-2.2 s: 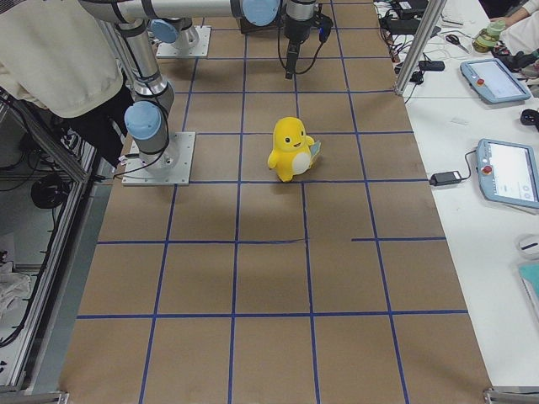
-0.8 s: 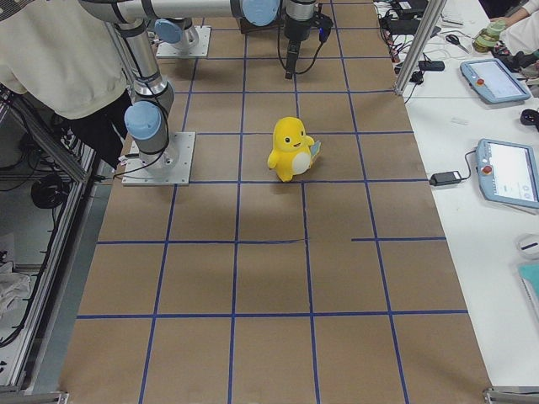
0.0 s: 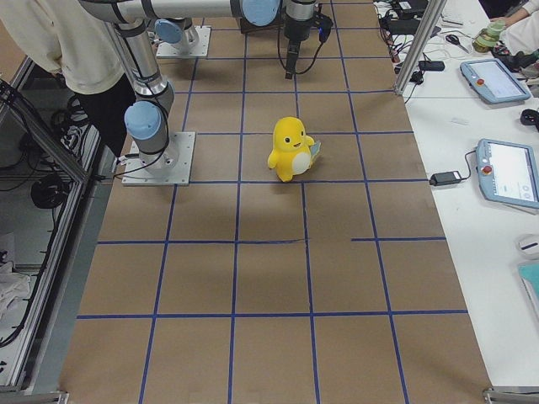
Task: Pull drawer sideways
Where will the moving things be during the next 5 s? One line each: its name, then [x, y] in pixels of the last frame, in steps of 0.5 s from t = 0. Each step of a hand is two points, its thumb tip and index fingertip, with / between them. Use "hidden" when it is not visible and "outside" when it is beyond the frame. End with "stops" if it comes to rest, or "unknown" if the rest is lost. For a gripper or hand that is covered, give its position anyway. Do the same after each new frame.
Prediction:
human hand on the left: outside outside [103, 102]/[100, 108] [89, 93]/[87, 98] [81, 87]/[79, 92] [78, 85]/[77, 89] [74, 84]/[73, 88] [69, 84]/[67, 89] stops

